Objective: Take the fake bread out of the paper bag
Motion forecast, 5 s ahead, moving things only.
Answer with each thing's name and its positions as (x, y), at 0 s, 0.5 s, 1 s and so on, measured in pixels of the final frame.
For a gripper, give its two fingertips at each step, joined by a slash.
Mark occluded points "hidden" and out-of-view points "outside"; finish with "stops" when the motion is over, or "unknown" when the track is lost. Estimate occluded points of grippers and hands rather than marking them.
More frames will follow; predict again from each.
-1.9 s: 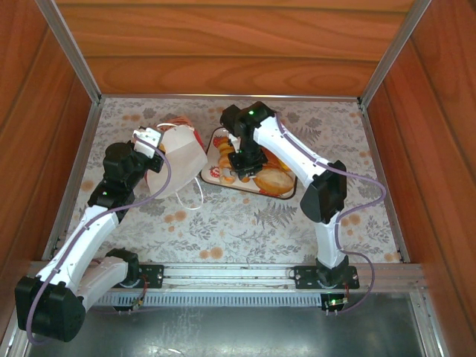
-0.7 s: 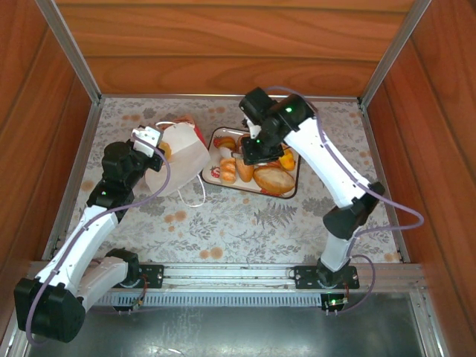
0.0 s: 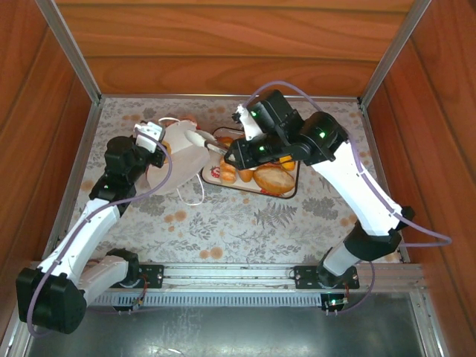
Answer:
red and white paper bag: (178, 155) (179, 152) (179, 150) (180, 149) (181, 149) (183, 148) (184, 148) (181, 145) (174, 139) (169, 135) (163, 130)
ring-shaped bread: (162, 151) (161, 153) (162, 154) (165, 151) (169, 149) (172, 146) (175, 144) (174, 140) (173, 132) (180, 119) (201, 96)
metal tongs with white tips: (213, 146) (196, 156) (187, 152) (184, 151) (184, 152) (185, 152) (185, 152) (186, 150) (189, 143) (199, 135) (224, 118)
robot's left gripper: (164, 132)/(164, 132) (164, 128)/(164, 128) (167, 127)/(167, 127) (167, 126)/(168, 126) (167, 126)/(168, 126) (169, 126)/(170, 127) (169, 127)/(169, 127) (163, 123)/(163, 123) (156, 120)/(157, 120) (149, 116)/(150, 116) (138, 111)/(138, 111)
robot's right gripper: (226, 160)/(235, 158) (202, 168)/(211, 165) (186, 159)/(195, 157) (185, 157)/(195, 155) (186, 164)/(197, 161) (186, 165)/(197, 162) (187, 164)/(195, 161) (189, 163)/(197, 161) (193, 156)/(200, 153) (210, 144)/(218, 141) (234, 135)/(243, 132)

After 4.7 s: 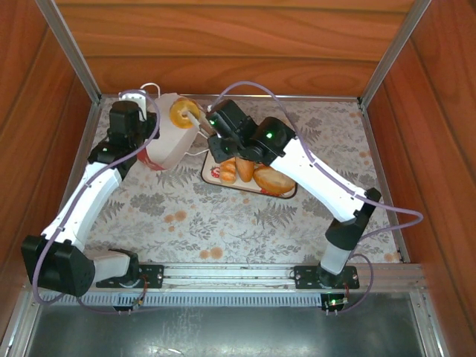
ring-shaped bread: (184, 113) (213, 84) (252, 109) (257, 129) (273, 141) (270, 140) (266, 142) (261, 145) (256, 148) (250, 150) (243, 153)
metal tongs with white tips: (204, 131) (237, 109) (263, 134) (268, 152) (271, 164) (264, 162) (261, 167) (259, 172) (256, 176) (252, 178) (248, 180)
robot's left gripper: (147, 113)/(148, 113) (137, 110)/(137, 110) (142, 111)/(143, 111) (136, 114)/(144, 110) (126, 116)/(137, 110) (122, 115)/(133, 108) (131, 114)/(142, 109) (156, 112)/(168, 110) (182, 117)/(195, 117) stops
robot's right gripper: (215, 143)/(224, 140) (247, 133)/(256, 130) (271, 151)/(281, 149) (272, 164)/(280, 162) (279, 174)/(288, 172) (273, 171)/(280, 168) (268, 174)/(275, 171) (262, 182)/(270, 178) (263, 189)/(272, 185) (253, 194)/(263, 190) (250, 197)/(258, 193)

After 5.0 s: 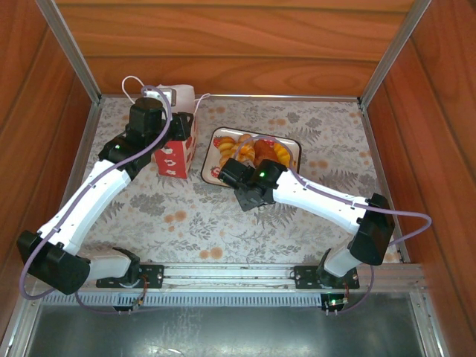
metal tongs with white tips: (248, 180) (248, 181) (252, 177) (276, 171) (312, 165) (315, 167) (315, 177) stops
robot's left gripper: (179, 116)/(192, 116) (179, 116)/(192, 116) (168, 112)/(183, 112) (139, 109)/(155, 108) (100, 133)/(116, 127) (99, 146)/(115, 137) (99, 148)/(114, 139) (102, 153)/(117, 144) (99, 162)/(113, 152) (102, 175)/(114, 165) (109, 171)/(124, 164)
robot's right gripper: (250, 197)/(258, 193) (248, 198)/(256, 194) (250, 197)/(256, 194) (276, 177)/(284, 175) (311, 177)/(318, 177) (311, 178)/(318, 179) (309, 192)/(319, 194) (311, 193)/(322, 196) (308, 194)/(322, 197) (311, 176)/(338, 184) (315, 161)/(340, 169)

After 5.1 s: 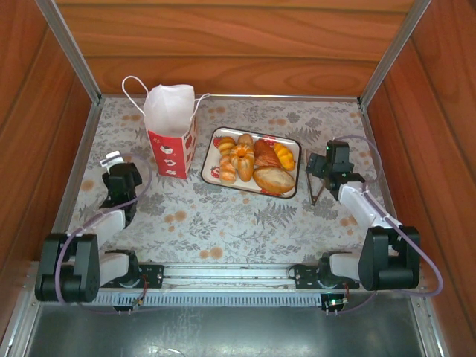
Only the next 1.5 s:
robot's left gripper: (112, 169)/(128, 163) (124, 164)/(143, 162) (129, 155)/(148, 155) (122, 157)/(148, 155)
robot's right gripper: (314, 160)/(340, 168) (312, 159)/(338, 165) (307, 156)/(332, 159) (307, 158)/(332, 161)

